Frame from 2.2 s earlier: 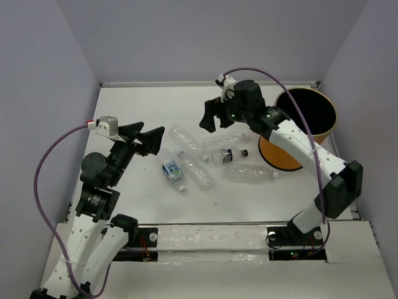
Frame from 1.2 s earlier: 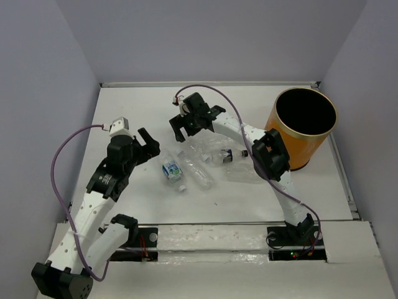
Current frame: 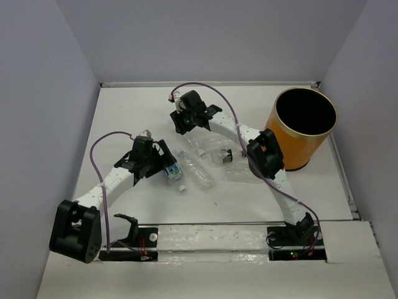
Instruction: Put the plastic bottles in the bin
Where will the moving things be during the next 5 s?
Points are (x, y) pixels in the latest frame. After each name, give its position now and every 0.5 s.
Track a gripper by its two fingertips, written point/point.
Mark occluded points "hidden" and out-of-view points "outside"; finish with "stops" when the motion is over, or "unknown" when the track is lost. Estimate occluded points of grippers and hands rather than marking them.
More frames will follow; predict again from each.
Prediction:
clear plastic bottle: (189, 137) (195, 87) (308, 67) (302, 113) hidden hidden (305, 134) stops
bottle with blue-green label: (172, 170) (170, 171) (171, 169) (168, 171) (164, 153) (182, 116) (248, 75) (282, 78) (297, 104) (298, 130) (298, 130)
robot's left gripper: (158, 169)/(175, 160) (156, 168)/(172, 158) (156, 165)/(172, 155) (156, 164)/(167, 157) (149, 156)/(161, 149) (158, 101)/(171, 95) (234, 55)/(251, 52) (278, 60)/(295, 60) (281, 73)/(305, 78) (199, 90)/(225, 88) (171, 161)/(191, 154)
robot's right gripper: (176, 130)/(182, 125) (186, 76)/(195, 71) (307, 52)/(320, 55) (294, 90)/(317, 98) (286, 93)/(308, 98) (250, 127)/(260, 126) (242, 170)/(245, 168) (241, 187)/(243, 184) (241, 189)/(243, 185) (233, 174)/(241, 169) (223, 168)/(239, 161)

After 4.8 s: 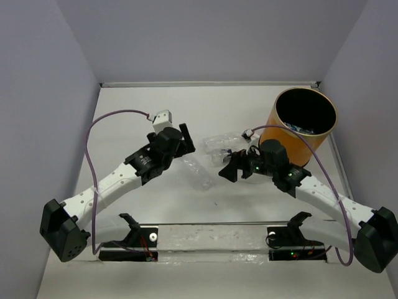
clear plastic bottle: (195, 170) (195, 170) (195, 170) (185, 170) (180, 172) (183, 173) (187, 175) (189, 172) (198, 163) (216, 136) (249, 99)
clear plastic bottle: (251, 174) (251, 174) (252, 175) (257, 182) (266, 189) (272, 192) (269, 191) (265, 164) (292, 92) (316, 98) (305, 111)
robot's left gripper: (170, 146)/(191, 140) (176, 168)/(195, 160) (181, 170)/(199, 162) (179, 168)/(195, 162) (174, 169)/(189, 164) (177, 171)/(191, 168) (182, 171)/(196, 170) (182, 168)/(197, 167) (191, 159)/(206, 159) (206, 137)/(222, 137) (245, 85)/(264, 85)
robot's right gripper: (219, 171)/(232, 164) (228, 166)/(245, 160) (229, 166)/(248, 160) (227, 175)/(245, 168) (240, 158)/(261, 159) (264, 175)/(285, 186) (261, 179)/(277, 186) (250, 163)/(264, 169) (268, 89)/(287, 92) (312, 89)/(331, 99) (326, 92)/(343, 102)

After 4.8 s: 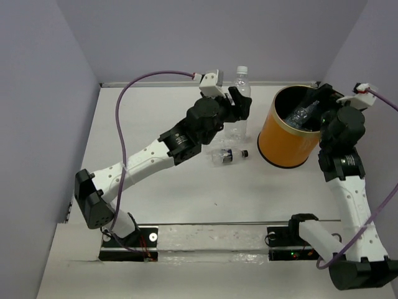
clear plastic bottle: (238, 104) (272, 89) (297, 82) (295, 93) (295, 102) (295, 102) (296, 99) (299, 97) stops
small bottle with black cap and label: (229, 156) (229, 156) (229, 156) (229, 156) (229, 156) (229, 156) (229, 156) (229, 156) (231, 156) (233, 159) (216, 152)
robot's left gripper: (232, 100)/(250, 99) (277, 63)/(297, 66) (290, 75)/(307, 81) (292, 84)/(312, 96) (250, 81)/(274, 94) (215, 136)/(236, 146) (216, 140)/(235, 151) (213, 149)/(231, 160) (218, 150)/(234, 164) (225, 158)/(233, 166) (211, 153)/(222, 160)
robot's right gripper: (313, 88)/(335, 100) (321, 113)/(321, 113) (306, 123)/(306, 123) (299, 120)/(299, 120) (298, 121)/(298, 121) (290, 107)/(296, 109) (295, 100)/(301, 102) (304, 108)/(318, 112) (292, 110)/(305, 112) (275, 115)/(292, 117) (232, 126)/(251, 126)

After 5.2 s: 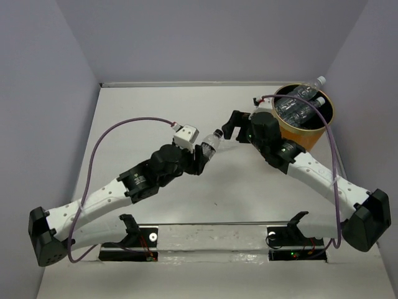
clear plastic bottle: (299, 97) (299, 97) (299, 97) (299, 97) (299, 97) (299, 97) (299, 92) (297, 101) (297, 104) (298, 104) (294, 105)
clear plastic bottle: (226, 141) (226, 141) (225, 141) (226, 147) (229, 122) (288, 69) (292, 106) (285, 113) (291, 117) (294, 120) (300, 122)
small bottle with black cap and label: (208, 148) (162, 141) (163, 144) (166, 144) (166, 144) (164, 143) (164, 143) (168, 143) (195, 132) (257, 104) (305, 94)
robot's left gripper: (195, 152)/(207, 158) (153, 148)/(167, 151) (154, 152)/(168, 155) (157, 151)/(171, 155) (157, 151)/(171, 154) (155, 150)/(169, 154) (154, 150)/(168, 154) (158, 150)/(172, 154) (182, 139)/(195, 145) (242, 108)/(255, 115) (289, 95)/(301, 104)
robot's right gripper: (225, 125)/(246, 127) (224, 131)/(242, 140) (227, 127)/(242, 140) (233, 131)/(242, 140) (232, 101)/(245, 107) (294, 47)/(310, 52) (296, 99)/(309, 101) (308, 87)/(329, 99) (301, 77)/(318, 85) (303, 115)/(303, 115) (311, 128)/(311, 128)

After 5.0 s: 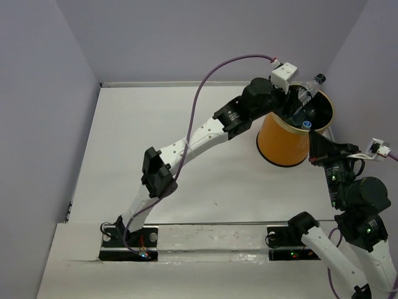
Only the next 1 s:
small bottle with black cap and label: (305, 94) (298, 112) (297, 114)
robot's left gripper: (289, 95)/(301, 104) (267, 84)/(290, 98) (149, 103)/(176, 108)
robot's right gripper: (311, 128)/(311, 128) (303, 129)/(303, 129) (279, 133)/(290, 129)

